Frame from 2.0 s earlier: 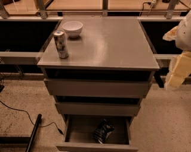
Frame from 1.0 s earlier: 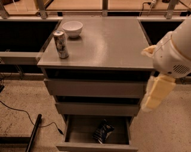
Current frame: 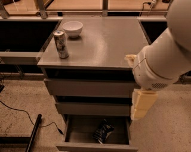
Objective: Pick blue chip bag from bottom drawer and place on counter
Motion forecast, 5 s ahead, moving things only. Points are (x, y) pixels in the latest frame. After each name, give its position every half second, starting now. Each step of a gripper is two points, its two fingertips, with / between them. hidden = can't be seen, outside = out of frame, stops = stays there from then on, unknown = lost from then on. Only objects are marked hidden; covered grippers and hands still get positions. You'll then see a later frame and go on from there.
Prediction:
white gripper with yellow fingers: (125, 58)/(134, 119) (134, 70)/(151, 121) (140, 76)/(160, 122) (134, 82)/(158, 123) (130, 90)/(159, 128) (125, 98)/(156, 131) (120, 107)/(153, 135) (115, 107)/(145, 133) (111, 107)/(136, 131) (107, 106)/(129, 130) (106, 107)/(125, 131)

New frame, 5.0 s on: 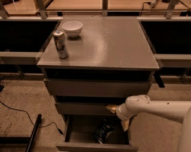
white gripper with yellow fingers: (106, 107)/(125, 131) (103, 113)/(123, 134) (100, 116)/(121, 136) (99, 118)/(118, 138) (97, 119)/(115, 139) (98, 119)/(115, 137) (98, 120)/(116, 136) (98, 122)/(115, 137) (98, 124)/(113, 138) (98, 126)/(112, 138) (98, 127)/(110, 137)

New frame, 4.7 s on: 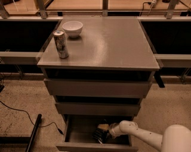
blue chip bag: (103, 132) (103, 132) (103, 132) (103, 132) (104, 132) (105, 132) (106, 132) (106, 131) (104, 130) (102, 129) (98, 129)
white gripper with yellow fingers: (98, 126)/(111, 138) (99, 128)/(109, 137) (100, 129)/(107, 135) (102, 129)/(107, 135) (103, 130)/(108, 135) (105, 129)/(108, 134) (106, 129)/(109, 133) (106, 129)/(109, 132) (104, 128)/(107, 131) (102, 128)/(104, 131) (96, 129)/(99, 131)

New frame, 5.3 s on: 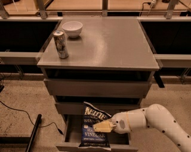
blue chip bag: (95, 126) (90, 110) (86, 85) (97, 70) (109, 56) (123, 42) (133, 39) (128, 45) (127, 46) (129, 46) (130, 45)
white gripper with yellow fingers: (93, 127)/(96, 129) (87, 110)/(91, 111) (82, 83)/(87, 84) (94, 68)/(99, 70) (106, 53)/(112, 56) (121, 39)/(127, 44) (131, 36)/(136, 41) (128, 41)/(133, 46) (127, 42)/(131, 47) (124, 36)/(140, 50) (125, 25)/(155, 50)

